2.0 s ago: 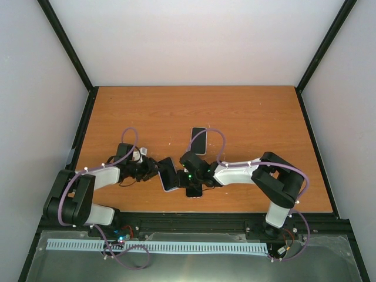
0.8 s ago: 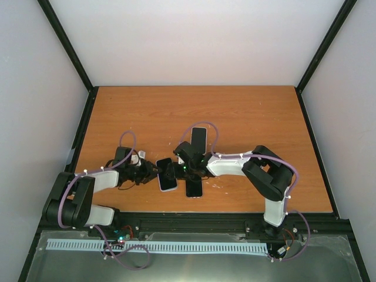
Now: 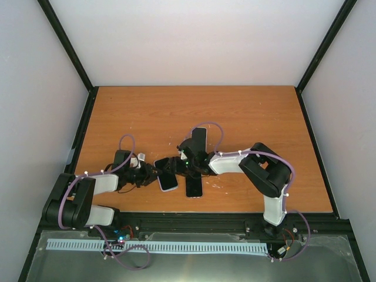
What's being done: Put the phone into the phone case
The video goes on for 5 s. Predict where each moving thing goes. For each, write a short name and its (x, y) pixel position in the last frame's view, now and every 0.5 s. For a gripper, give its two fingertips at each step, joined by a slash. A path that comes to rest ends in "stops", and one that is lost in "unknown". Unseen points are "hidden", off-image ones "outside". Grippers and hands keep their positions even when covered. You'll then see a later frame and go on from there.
phone in lavender case: (166, 175) (166, 175) (167, 172) (172, 167) (174, 166) (176, 166) (177, 169) (176, 170) (176, 171) (178, 172) (178, 167)
robot's left gripper: (159, 176)/(162, 172) (162, 179)/(165, 174) (165, 170)/(166, 168) (170, 162)/(170, 162) (172, 162)/(172, 162) (172, 159)/(172, 159) (172, 161)/(172, 162) (172, 164)/(172, 165) (172, 159)/(172, 159) (171, 157)/(171, 157) (171, 151)/(171, 152)
robot's right gripper: (163, 170)/(173, 172) (164, 167)/(171, 170) (173, 169)/(179, 172) (180, 165)/(185, 168) (182, 168)/(182, 169) (184, 169)/(185, 169) (184, 165)/(186, 166) (180, 157)/(181, 157) (180, 156)/(181, 157) (183, 159)/(183, 159) (184, 168)/(187, 169)

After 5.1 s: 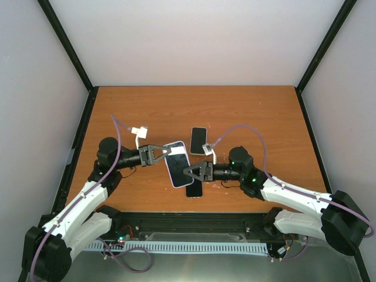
phone in lavender case: (178, 164) (178, 163) (177, 169) (177, 177) (179, 170) (181, 164) (184, 158) (184, 152) (182, 146) stops
robot's left gripper: (170, 150)/(171, 150) (169, 147)/(170, 147) (172, 153)/(172, 153) (173, 161)/(173, 161) (173, 160)/(173, 160) (171, 168)/(172, 167) (172, 166)/(173, 166) (172, 160)/(172, 160) (171, 154)/(171, 154) stops
robot's right gripper: (184, 171)/(187, 172) (188, 174)/(188, 174) (188, 171)/(193, 171) (181, 162)/(185, 161) (182, 159)/(183, 159) (193, 147)/(194, 147) (194, 146)/(194, 146) (185, 154)/(190, 158) (181, 164)/(184, 166) stops

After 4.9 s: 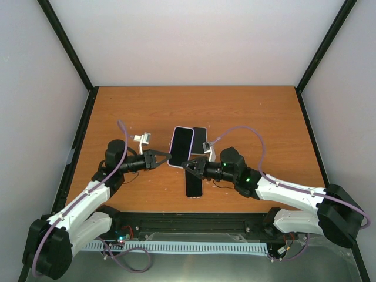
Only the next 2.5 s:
phone in lavender case: (181, 147) (178, 152) (169, 160) (169, 163) stops
robot's left gripper: (170, 156)/(170, 156) (168, 159)/(168, 159) (161, 167)/(162, 166) (160, 169)/(163, 167) (152, 161)/(164, 153) (138, 130)/(152, 128)
robot's right gripper: (182, 164)/(184, 165) (189, 162)/(200, 168) (202, 162)/(216, 168) (207, 161)/(223, 167) (216, 154)/(234, 160) (229, 139)/(249, 143)

